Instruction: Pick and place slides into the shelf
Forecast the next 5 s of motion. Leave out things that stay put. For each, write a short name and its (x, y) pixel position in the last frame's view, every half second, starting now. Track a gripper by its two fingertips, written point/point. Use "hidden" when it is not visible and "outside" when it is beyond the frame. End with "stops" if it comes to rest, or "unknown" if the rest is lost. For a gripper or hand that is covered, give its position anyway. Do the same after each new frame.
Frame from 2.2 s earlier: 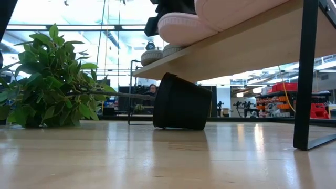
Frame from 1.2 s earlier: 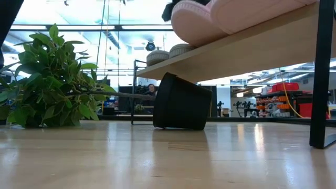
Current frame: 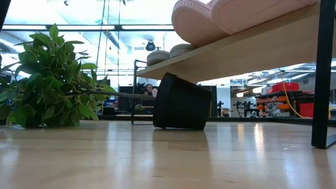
robot's left gripper: outside outside outside (101, 12)/(101, 12) (97, 19)/(96, 19) (91, 16)/(91, 15) (85, 22)/(85, 22) (82, 36)/(82, 35) (82, 42)/(82, 42) stops
robot's right gripper: outside outside outside outside outside outside outside outside outside outside (262, 10)/(262, 10)

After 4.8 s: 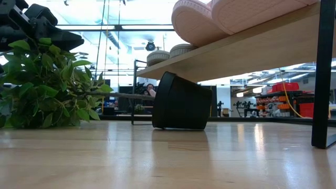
robot's right gripper: outside (272, 9)/(272, 9) (274, 6)/(274, 6) (266, 21)/(266, 21) (265, 31)/(265, 31) (267, 30)/(266, 31) (267, 34)/(267, 35) stops

